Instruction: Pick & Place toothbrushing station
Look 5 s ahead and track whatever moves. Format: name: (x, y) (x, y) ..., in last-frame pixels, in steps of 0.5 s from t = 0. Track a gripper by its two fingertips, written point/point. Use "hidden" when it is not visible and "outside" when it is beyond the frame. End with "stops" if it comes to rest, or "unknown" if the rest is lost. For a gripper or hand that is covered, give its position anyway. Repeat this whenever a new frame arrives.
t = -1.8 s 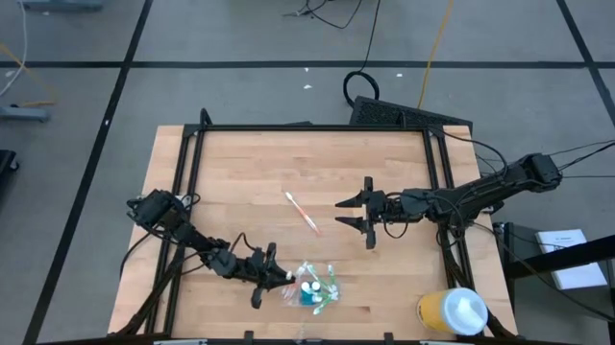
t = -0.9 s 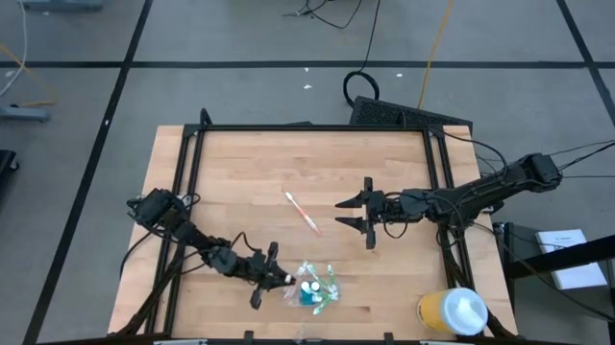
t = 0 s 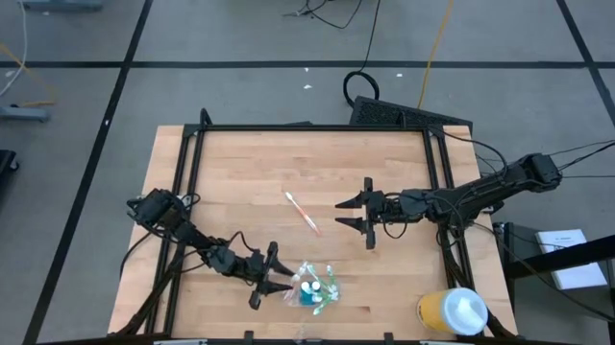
orange and white toothbrush: (303, 213) (303, 213) (303, 213) (303, 213) (303, 213) (309, 202) (316, 192) (320, 186) (314, 197) stops
robot's left gripper: (296, 278)/(293, 288) (292, 269)/(286, 286) (288, 203)/(293, 214) (288, 191)/(293, 199) (288, 190)/(294, 198) (286, 191)/(292, 199) (289, 192)/(294, 200) (299, 204)/(302, 215) (304, 195)/(306, 207) (308, 189)/(309, 201) (309, 191)/(310, 197)
robot's right gripper: (336, 217)/(336, 206) (336, 217)/(336, 206) (336, 217)/(336, 206) (330, 212)/(333, 202) (312, 220)/(315, 212) (313, 223)/(316, 215) (321, 212)/(322, 211) (339, 189)/(340, 188) (325, 204)/(325, 203) (323, 206)/(323, 206) (323, 210)/(323, 209)

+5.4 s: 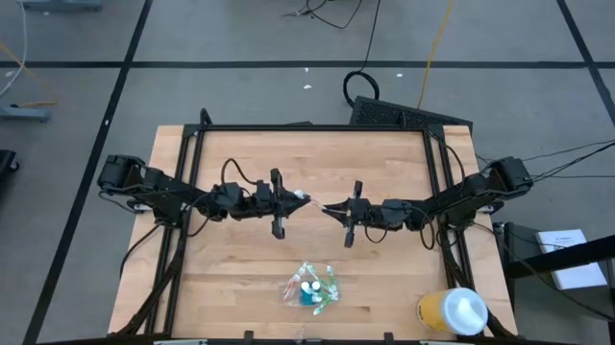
orange and white toothbrush: (313, 202) (313, 203) (313, 203) (312, 202) (288, 212) (272, 264) (281, 280) (289, 284) (294, 284) stops
robot's left gripper: (310, 195)/(310, 196) (310, 197)/(310, 197) (310, 196)/(310, 196) (310, 197)/(310, 197) (290, 206)/(290, 206) (270, 263)/(270, 263) (280, 285)/(280, 285) (288, 285)/(288, 285) (292, 287)/(292, 287) (293, 286)/(293, 290) (285, 286)/(281, 302)

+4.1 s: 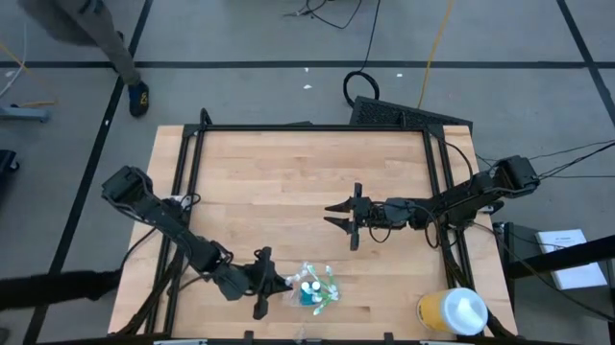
robot's left gripper: (292, 287)/(292, 287) (293, 284)/(293, 291) (280, 283)/(274, 300) (224, 248)/(212, 267) (223, 225)/(214, 243) (222, 204)/(217, 221) (228, 201)/(224, 217) (235, 205)/(231, 220) (237, 200)/(234, 214) stops
robot's right gripper: (324, 216)/(325, 209) (324, 217)/(325, 209) (325, 218)/(326, 210) (348, 221)/(348, 213) (359, 225)/(358, 217) (374, 217)/(371, 210) (382, 221)/(379, 214) (384, 221)/(381, 214) (401, 225)/(396, 218) (406, 218)/(402, 210) (406, 219)/(402, 211)

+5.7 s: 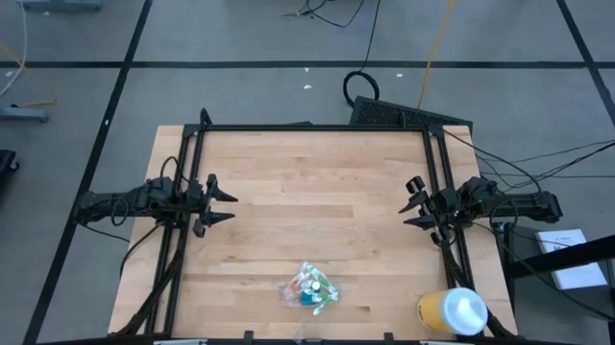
robot's right gripper: (405, 219)/(401, 211) (405, 219)/(401, 211) (407, 219)/(404, 211) (402, 217)/(398, 209) (398, 216)/(395, 208) (396, 217)/(393, 209) (396, 217)/(393, 210) (396, 217)/(393, 210) (393, 219)/(390, 211) (389, 215)/(387, 208) (387, 217)/(385, 209)

